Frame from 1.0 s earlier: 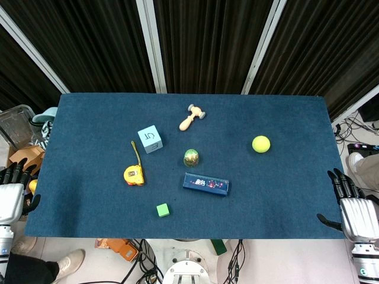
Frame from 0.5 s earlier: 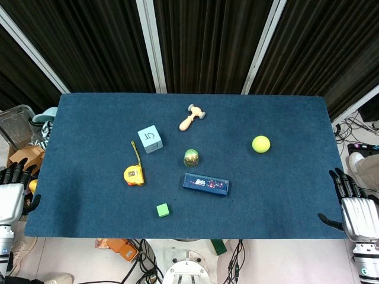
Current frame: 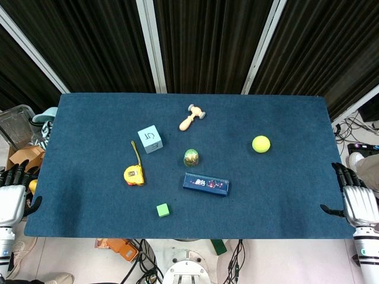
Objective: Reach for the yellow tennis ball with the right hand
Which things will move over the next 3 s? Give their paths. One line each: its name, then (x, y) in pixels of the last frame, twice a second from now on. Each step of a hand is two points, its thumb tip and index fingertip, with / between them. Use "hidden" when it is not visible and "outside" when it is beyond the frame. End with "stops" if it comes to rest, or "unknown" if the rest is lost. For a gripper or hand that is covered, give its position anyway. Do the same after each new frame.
right robot hand: (321, 206)/(332, 164) (309, 185)/(317, 150) (290, 173)/(295, 142) (277, 165)/(279, 138) (266, 160)/(268, 134) (259, 153)/(260, 131) (258, 147)/(259, 128)

